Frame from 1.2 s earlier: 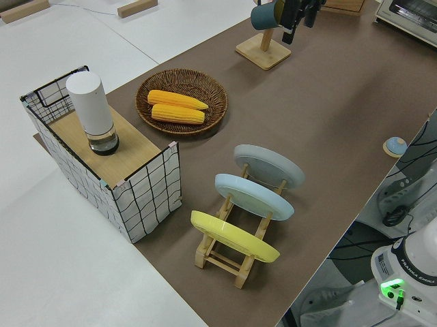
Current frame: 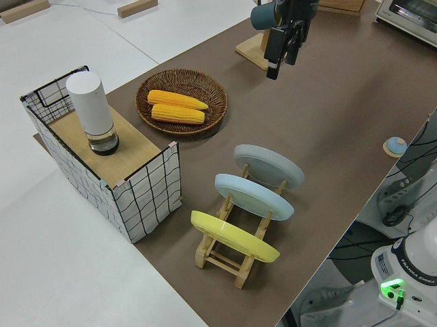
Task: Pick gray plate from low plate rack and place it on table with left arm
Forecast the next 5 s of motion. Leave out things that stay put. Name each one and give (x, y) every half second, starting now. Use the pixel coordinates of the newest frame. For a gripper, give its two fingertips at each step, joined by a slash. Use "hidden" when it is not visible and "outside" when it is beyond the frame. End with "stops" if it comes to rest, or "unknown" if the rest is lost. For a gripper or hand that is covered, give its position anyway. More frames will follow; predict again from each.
gray plate: (270, 167) (270, 167) (270, 167) (270, 167) (270, 166) (270, 166) (270, 165) (269, 161) (265, 153) (275, 134) (288, 113)
black robot gripper: (272, 78)/(290, 63) (261, 113)/(280, 95) (251, 148)/(270, 127) (255, 153)/(269, 138) (260, 158)/(268, 148) (263, 161)/(267, 155) (263, 160)/(266, 154) (261, 157)/(264, 151) (256, 151)/(260, 145) (268, 131)/(272, 125) (283, 109)/(286, 102)

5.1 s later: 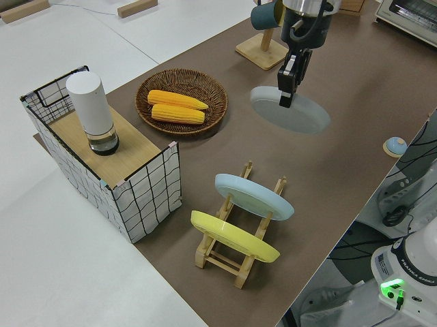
gray plate: (290, 110) (313, 86) (331, 67) (324, 82) (316, 98) (311, 110) (308, 114) (304, 118) (300, 123) stops
black robot gripper: (285, 106)/(287, 99) (309, 83)/(311, 77) (329, 66)/(330, 60) (320, 83)/(321, 78) (312, 101)/(313, 96) (305, 114)/(306, 109) (302, 118)/(304, 113) (296, 106)/(303, 95) (290, 95)/(303, 77) (290, 64)/(307, 46) (290, 30)/(313, 13)

